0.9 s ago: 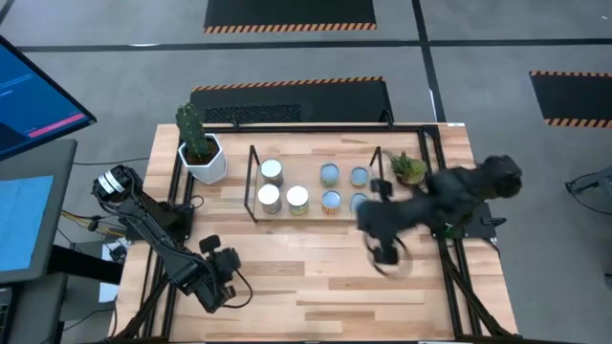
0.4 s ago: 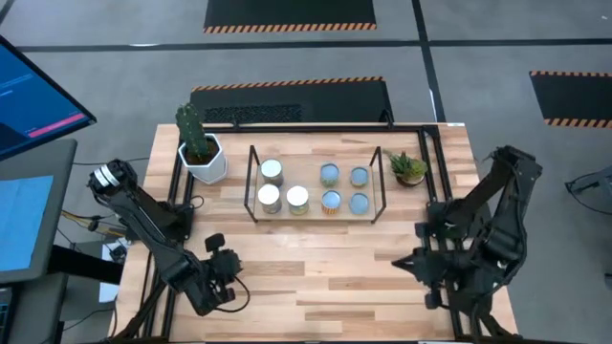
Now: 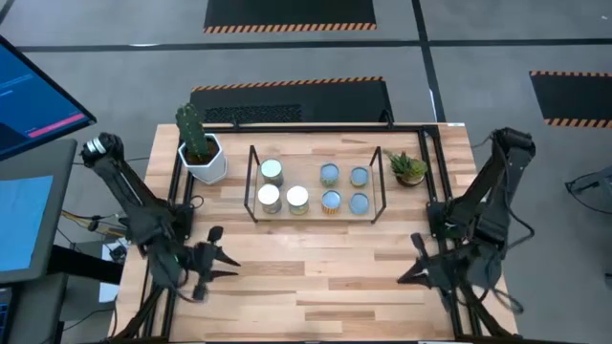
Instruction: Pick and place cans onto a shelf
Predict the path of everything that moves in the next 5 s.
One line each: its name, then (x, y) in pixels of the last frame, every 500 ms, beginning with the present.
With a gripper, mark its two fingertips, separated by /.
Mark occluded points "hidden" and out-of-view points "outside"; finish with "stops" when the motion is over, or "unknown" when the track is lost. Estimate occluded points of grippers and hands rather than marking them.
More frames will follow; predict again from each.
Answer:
robot's left gripper: (241, 267)/(240, 273) (243, 243)/(241, 249) (253, 222)/(251, 227) (243, 216)/(241, 221) (230, 212)/(228, 217) (233, 210)/(231, 216) (235, 206)/(233, 212) (236, 210)/(234, 216) (236, 211)/(234, 216) (236, 213)/(234, 219) (240, 203)/(239, 209)
robot's right gripper: (397, 280)/(396, 278) (397, 275)/(395, 272) (390, 251)/(389, 249) (398, 246)/(397, 244) (403, 240)/(401, 237) (393, 232)/(392, 229) (383, 209)/(383, 207) stops

